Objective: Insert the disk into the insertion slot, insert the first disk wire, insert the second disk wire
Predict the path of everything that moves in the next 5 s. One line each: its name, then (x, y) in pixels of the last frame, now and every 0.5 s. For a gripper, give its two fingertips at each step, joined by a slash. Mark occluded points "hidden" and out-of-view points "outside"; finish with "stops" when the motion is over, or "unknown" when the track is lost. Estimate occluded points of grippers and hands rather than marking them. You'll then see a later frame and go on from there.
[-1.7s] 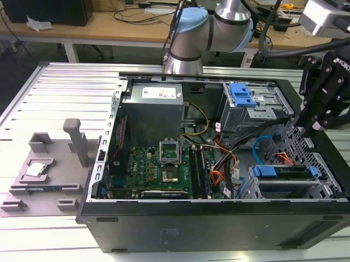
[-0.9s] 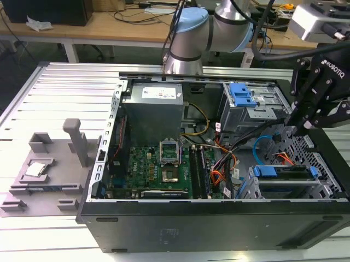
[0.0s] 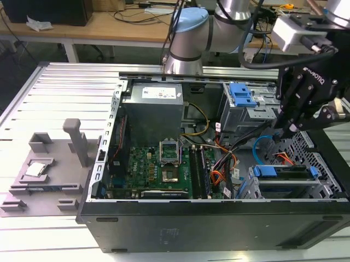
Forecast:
gripper: (282, 124)/(288, 133) (277, 127)/(283, 135) (274, 128)/(280, 136) (275, 131)/(281, 139) (277, 134)/(279, 137) (277, 135)/(279, 137) (279, 138)/(281, 140) (280, 140)/(282, 143) (280, 142)/(282, 145) (280, 142)/(282, 145) (281, 146)/(284, 149)

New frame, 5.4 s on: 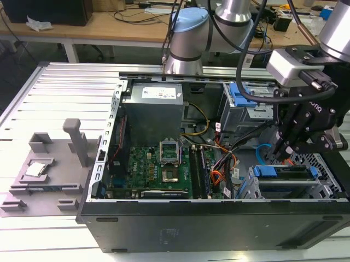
gripper: (282, 148)/(285, 151) (283, 151)/(285, 154) (282, 152)/(284, 155) (286, 153)/(289, 156) stops

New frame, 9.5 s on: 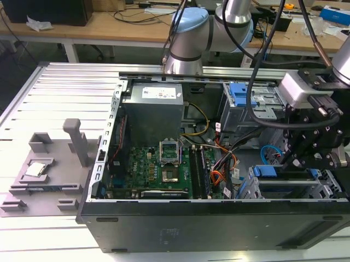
gripper: (289, 158)/(291, 161) (289, 159)/(291, 162) (289, 160)/(291, 163) (289, 160)/(291, 163) (290, 158)/(292, 161) (290, 159)/(292, 162) (289, 160)/(291, 163) (290, 160)/(292, 163) (290, 161)/(292, 163) (290, 158)/(294, 164) (300, 146)/(303, 150)

